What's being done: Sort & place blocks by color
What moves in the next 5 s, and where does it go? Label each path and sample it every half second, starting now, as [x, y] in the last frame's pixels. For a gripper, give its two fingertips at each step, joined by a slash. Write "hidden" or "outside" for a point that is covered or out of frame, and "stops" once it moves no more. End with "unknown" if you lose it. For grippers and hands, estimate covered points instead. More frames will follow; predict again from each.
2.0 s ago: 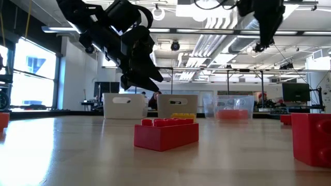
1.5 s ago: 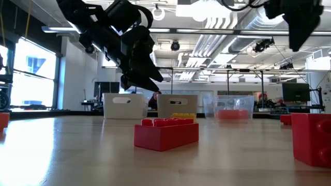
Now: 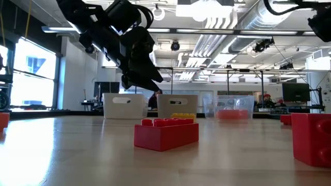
yellow block: hidden hidden hidden hidden hidden [294, 88] [218, 67] [194, 58] [183, 72] [183, 84] hidden
robot's left gripper: [159, 90]/[162, 82] [159, 91]/[162, 83] [159, 91]/[162, 83] [159, 90]/[162, 83] [159, 90]/[162, 84] [159, 90]/[162, 85] [153, 96]/[155, 91] [140, 104]/[140, 99] [134, 95]/[134, 89] [139, 91]/[140, 83] [138, 87]/[139, 77]
robot's right gripper: outside outside outside outside outside [281, 88]/[284, 90] [210, 68]/[213, 70] [188, 53]/[191, 55] [178, 72]/[182, 73] [177, 83]/[182, 86] [171, 75]/[176, 78]

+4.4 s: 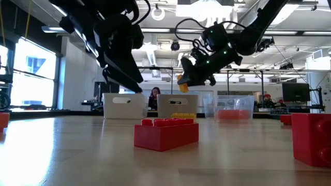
red block: [166, 134] [166, 134] [166, 134] [166, 134] [166, 134] [166, 134] [166, 134] [166, 134] [166, 134] [165, 134] [158, 130]
robot's left gripper: [139, 92]/[141, 83] [137, 89]/[138, 79] [158, 57]/[154, 42] [150, 50]/[155, 34] [156, 16]/outside outside [157, 50]/[173, 32] [168, 82]/[189, 68] [166, 103]/[189, 92] [159, 142]/[182, 139] [149, 143]/[157, 148]
robot's right gripper: [178, 83]/[183, 85] [172, 77]/[177, 79] [169, 65]/[174, 68] [170, 46]/[174, 49] [178, 52]/[182, 53] [182, 54]/[187, 54] [183, 55]/[188, 55] [184, 56]/[189, 56] [184, 56]/[189, 56] [185, 57]/[190, 57] [186, 58]/[191, 59]

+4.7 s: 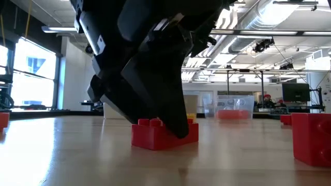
red block: [164, 134] [154, 127] [144, 116] [136, 97] [127, 79] [124, 77] [124, 86] [124, 96] hidden hidden hidden
robot's left gripper: [157, 144]/[179, 144] [148, 144]/[153, 148] [134, 98]/[136, 99] [118, 57]/[120, 59] [115, 68]/[118, 70] [123, 77]/[127, 77] [126, 94]/[129, 94] [124, 101]/[128, 102] [122, 99]/[127, 100] [122, 80]/[127, 79] [112, 59]/[117, 57]
robot's right gripper: [185, 57]/[190, 58] [188, 60]/[192, 60] [193, 61]/[195, 64] [193, 60]/[195, 63] [192, 59]/[194, 63] [187, 56]/[189, 60] [184, 60]/[185, 63] [186, 88]/[187, 90] [185, 100]/[185, 101] [182, 105]/[183, 106] [187, 120]/[189, 119]

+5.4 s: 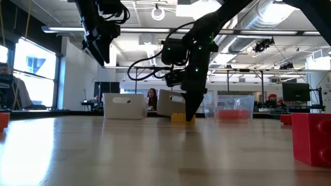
yellow block: [183, 118] [184, 118] [187, 114] [179, 94] [171, 73] [172, 80] [174, 86] [175, 102] hidden hidden hidden
robot's left gripper: [103, 65]/[108, 63] [100, 69]/[105, 67] [100, 69]/[105, 67] [98, 69]/[102, 67] [98, 67]/[99, 65] [98, 64]/[98, 61] [95, 59]/[91, 55] [82, 56]/[74, 49] [73, 52]/[59, 44] [45, 60]/[18, 53] [12, 80]/outside
robot's right gripper: [189, 122]/[190, 121] [190, 121]/[191, 120] [193, 116]/[194, 116] [183, 95]/[183, 95] [175, 76]/[176, 75] [178, 87]/[180, 87] [177, 91]/[178, 92] [177, 91]/[181, 92] [179, 84]/[182, 84] [179, 75]/[182, 76] [179, 75]/[182, 76]

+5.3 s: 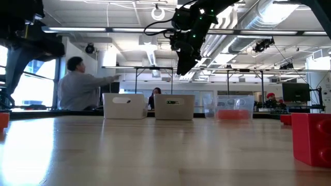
orange block: [2, 121] [13, 119] [24, 118] [45, 112] [110, 88] [156, 55] [174, 25] [178, 11] [180, 5] [182, 12] [189, 26]
robot's left gripper: [8, 93]/outside [8, 118]/outside outside [45, 120]/[31, 123] [110, 98]/[103, 99] [162, 66]/[158, 63] [181, 31]/[177, 24] [187, 18]/[184, 11] [190, 5]/outside [191, 9]/outside [185, 44]/[186, 35]
robot's right gripper: [178, 74]/[182, 75] [178, 74]/[181, 75] [181, 74]/[184, 77] [188, 57]/[188, 61] [203, 29]/[198, 35] [210, 12]/[198, 21] outside/[185, 3] outside/[179, 0] outside/[178, 1] [185, 0]/[180, 3] [194, 26]/[191, 28]

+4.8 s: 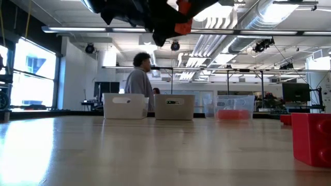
orange block: [184, 18] [198, 38] [206, 62] [212, 76] [217, 80] [223, 85] [225, 95] [225, 106] [226, 111] stops
robot's left gripper: [190, 32]/[189, 22] [177, 57]/[178, 51] [152, 81]/[153, 78] [138, 87]/[141, 87] [130, 92]/[133, 93] stops
robot's right gripper: [188, 17]/[185, 19] [199, 39]/[198, 40] [209, 67]/[209, 66] [212, 78]/[213, 77] [218, 81]/[220, 80] [222, 85]/[224, 85] [225, 94]/[227, 94] [228, 95]/[232, 94] [237, 84]/[239, 84] [252, 82]/[252, 83] [278, 86]/[273, 87]

